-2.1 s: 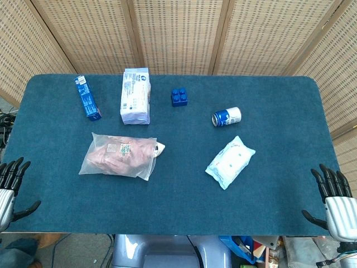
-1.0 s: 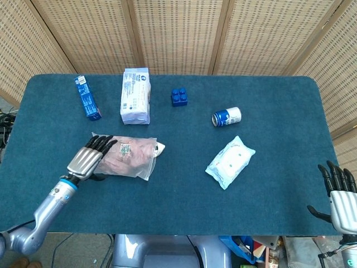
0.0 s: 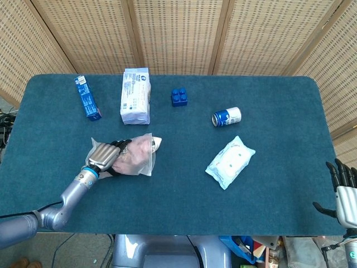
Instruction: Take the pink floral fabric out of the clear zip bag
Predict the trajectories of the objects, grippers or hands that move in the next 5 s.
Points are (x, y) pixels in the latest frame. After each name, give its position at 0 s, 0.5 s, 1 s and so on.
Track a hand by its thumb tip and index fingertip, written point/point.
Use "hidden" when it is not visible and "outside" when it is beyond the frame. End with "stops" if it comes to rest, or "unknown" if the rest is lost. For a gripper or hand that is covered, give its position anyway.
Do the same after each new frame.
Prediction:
clear zip bag: (122, 156) (126, 151) (146, 148) (167, 147) (180, 146) (184, 146) (187, 145) (191, 146) (195, 148) (198, 149) (198, 149)
pink floral fabric: (126, 156) (131, 148) (151, 146) (172, 145) (184, 144) (188, 143) (191, 142) (195, 143) (199, 145) stops
left hand: (119, 174)/(132, 141) (124, 164)/(130, 138) (140, 161)/(150, 138) (158, 160)/(170, 138) (171, 161)/(182, 137) (176, 162)/(185, 136) (179, 161)/(188, 134) (183, 161)/(193, 135) (187, 163)/(198, 137) (190, 163)/(201, 138) (190, 162)/(200, 136)
right hand: (312, 203)/(326, 162) (307, 202)/(318, 161) (291, 184)/(295, 145) (262, 169)/(260, 138) (239, 163)/(235, 136) (228, 158)/(224, 131) (219, 152)/(215, 126) (214, 155)/(208, 129) (214, 158)/(203, 129) (218, 161)/(201, 125) (219, 158)/(199, 127)

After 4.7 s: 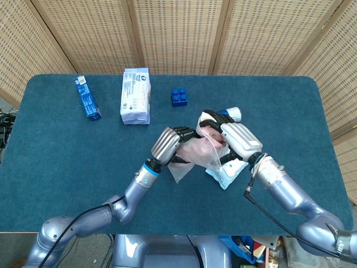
clear zip bag: (199, 149) (198, 149) (197, 149) (197, 150) (200, 150) (206, 160) (199, 175) (182, 180) (171, 177) stops
pink floral fabric: (202, 146) (201, 146) (200, 147) (200, 147) (202, 149) (207, 157) (200, 169) (183, 175) (172, 173) stops
left hand: (190, 162)/(201, 137) (190, 162)/(200, 136) (188, 162)/(198, 134) (187, 161)/(196, 128) (181, 160)/(191, 118) (162, 157)/(171, 121) (141, 163)/(155, 131) (133, 169)/(147, 139) (137, 178)/(150, 151) (146, 184)/(155, 157) (154, 184)/(159, 160)
right hand: (220, 161)/(200, 125) (219, 156)/(199, 129) (217, 157)/(201, 132) (217, 157)/(203, 135) (218, 156)/(207, 137) (216, 158)/(205, 144) (203, 167)/(191, 155) (184, 171)/(174, 160) (172, 170)/(162, 160) stops

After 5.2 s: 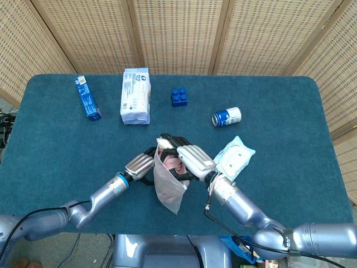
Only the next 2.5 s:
clear zip bag: (170, 178) (169, 177) (169, 174) (159, 158) (103, 147) (84, 139)
pink floral fabric: (171, 173) (170, 173) (171, 170) (177, 153) (215, 149) (227, 149)
left hand: (156, 183)/(160, 161) (155, 181)/(159, 162) (152, 176)/(157, 159) (125, 160)/(130, 148) (63, 145)/(66, 136) (42, 151)/(35, 117)
right hand: (170, 170)/(162, 161) (172, 170)/(163, 160) (177, 166)/(170, 157) (203, 155)/(197, 149) (244, 143)/(240, 137) (257, 154)/(255, 119)

